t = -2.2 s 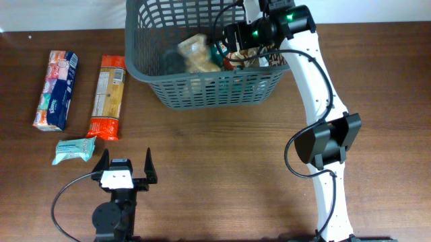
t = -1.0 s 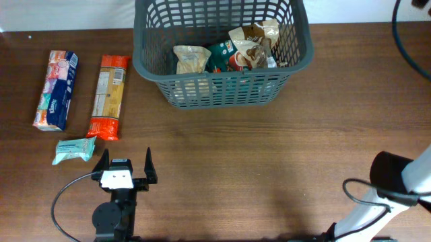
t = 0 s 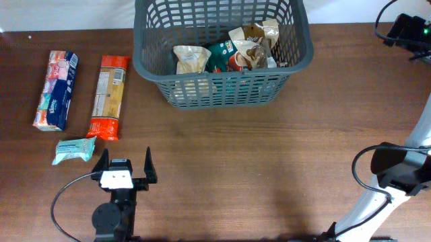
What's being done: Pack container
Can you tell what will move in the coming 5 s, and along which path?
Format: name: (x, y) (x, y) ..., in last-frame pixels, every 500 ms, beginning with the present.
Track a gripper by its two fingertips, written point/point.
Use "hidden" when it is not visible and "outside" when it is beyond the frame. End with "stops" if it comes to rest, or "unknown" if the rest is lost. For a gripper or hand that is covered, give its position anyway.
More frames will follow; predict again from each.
robot's left gripper: (110, 149)/(146, 148) (98, 142)/(139, 141) (48, 54)/(104, 60) (78, 52)/(122, 62) (70, 33)/(115, 45) (89, 46)/(128, 57) (63, 70)/(101, 71) (69, 85)/(102, 83) (81, 102)/(112, 99) (84, 95)/(116, 96) (91, 104)/(121, 105)

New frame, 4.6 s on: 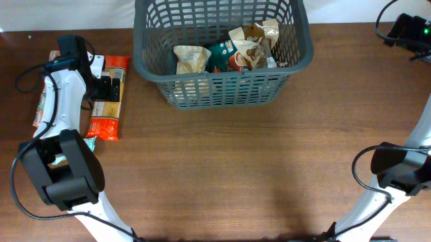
orange spaghetti packet: (108, 97) (108, 97) (108, 97) (108, 97) (109, 97) (109, 97) (107, 93) (94, 70) (105, 21) (136, 15) (170, 22)
robot's left gripper: (84, 94)/(116, 95) (92, 105)/(122, 106) (92, 105)/(122, 106) (93, 106)/(123, 107) (94, 107)/(123, 108) (98, 111)/(124, 111) (107, 107)/(109, 107) (98, 88)/(100, 88) (93, 12)/(97, 12) (171, 5)/(174, 7) (187, 12)/(190, 14)

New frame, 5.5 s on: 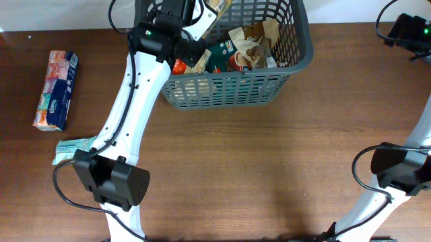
orange spaghetti packet: (203, 28) (205, 38) (209, 64) stops
robot's left gripper: (190, 42)/(193, 44) (185, 49)/(195, 56) (183, 43)/(198, 53) (117, 5)/(138, 11) (6, 49)/(31, 44) outside/(27, 60) (25, 69)/(57, 69) (27, 69)/(62, 70) (41, 84)/(71, 84) (62, 94)/(70, 94) (64, 95)/(70, 94)

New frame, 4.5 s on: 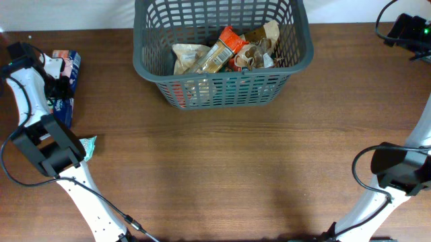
blue multicolour tissue pack: (60, 89) (60, 90) (59, 35) (150, 27) (185, 23) (195, 27) (198, 36) (200, 45) (201, 48) stops
robot's left gripper: (62, 94)/(70, 94) (64, 95)/(70, 94) (58, 33)/(67, 32) outside/(168, 3) (190, 2)/(197, 8) (198, 27)/(204, 32) (196, 38)/(207, 47) (190, 28)/(214, 47) outside (40, 18)/(93, 15) outside/(41, 19)

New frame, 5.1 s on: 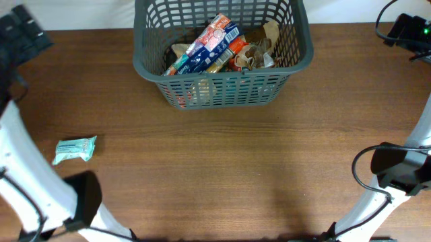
small teal wipes packet: (74, 149) (74, 149) (74, 149) (74, 149) (74, 149) (74, 149) (74, 149) (74, 152) (71, 106) (133, 2) (175, 18)
robot's left gripper: outside/(26, 29) outside/(6, 96) (53, 156)/(56, 123) (71, 170)/(72, 139) (67, 164)/(70, 133) (73, 169)/(77, 140) (76, 166)/(78, 145) (77, 155)/(77, 155) (68, 89)/(68, 88) outside outside

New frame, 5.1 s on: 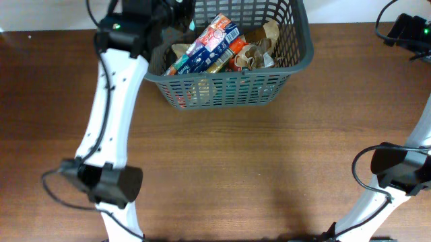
small teal wipes packet: (183, 22) (195, 32) (194, 43) (180, 50) (179, 53) (179, 56) stops
robot's left gripper: outside (195, 28)/(196, 28) (188, 32)/(204, 38) (175, 8)/(202, 19) outside outside/(15, 23) outside/(17, 31) outside/(16, 38) outside outside outside/(10, 67)

